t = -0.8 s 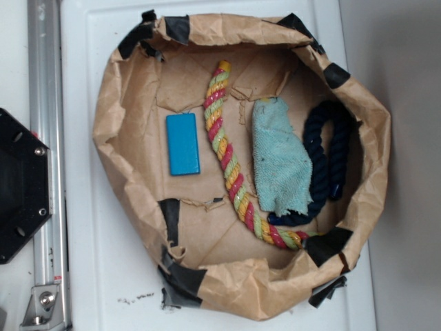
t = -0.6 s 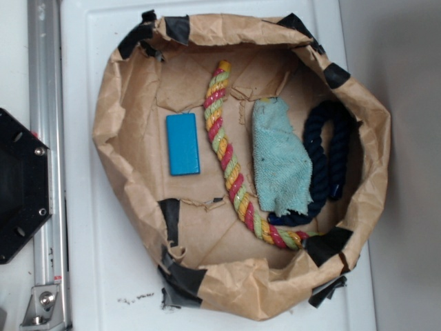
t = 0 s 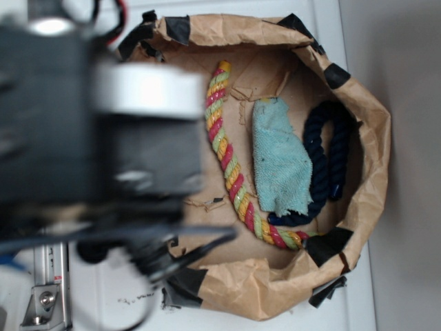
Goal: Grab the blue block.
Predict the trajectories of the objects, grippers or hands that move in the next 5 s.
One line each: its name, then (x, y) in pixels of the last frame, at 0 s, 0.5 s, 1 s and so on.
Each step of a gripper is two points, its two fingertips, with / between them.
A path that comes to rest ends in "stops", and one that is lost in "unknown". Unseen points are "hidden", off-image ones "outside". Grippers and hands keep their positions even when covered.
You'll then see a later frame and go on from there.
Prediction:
blue block: hidden (183, 144) (183, 144) (183, 144) (183, 144) (183, 144) (183, 144) (184, 144) (191, 145) (200, 145) (211, 146)
multicolored twisted rope: (236, 171) (236, 171) (236, 171) (236, 171) (236, 171) (236, 171) (236, 171) (240, 171) (246, 171) (249, 171) (252, 171)
robot's right gripper: (80, 119)/(126, 209) (128, 113)/(199, 151) (138, 101)/(208, 136) (140, 101)/(210, 136) (172, 124)/(234, 153) (125, 121)/(186, 149) (139, 102)/(197, 130) (160, 117)/(217, 137) (176, 131)/(232, 153) (177, 138)/(232, 161) (185, 149)/(236, 173)

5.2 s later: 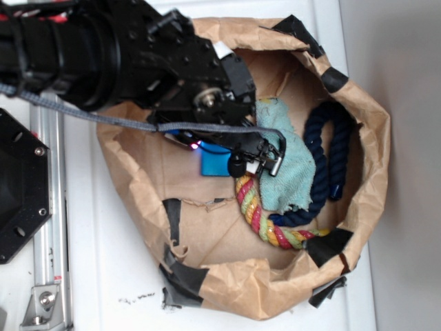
blue block: (216, 146) (211, 149) (206, 152) (189, 150) (187, 148) (187, 148) (187, 148) (188, 148) (194, 152) (198, 156) (188, 160)
multicolored twisted rope: (254, 171) (251, 170) (248, 169) (246, 167) (246, 167) (246, 167) (246, 167) (248, 167) (259, 167) stops
robot's right gripper: (189, 149)/(236, 171) (192, 149)/(233, 168) (184, 152)/(219, 175) (224, 162)/(238, 180) (224, 155)/(241, 179) (171, 137)/(212, 181) (165, 129)/(209, 173) (164, 122)/(206, 163) (194, 135)/(236, 174) (202, 150)/(234, 180) (199, 147)/(231, 179)

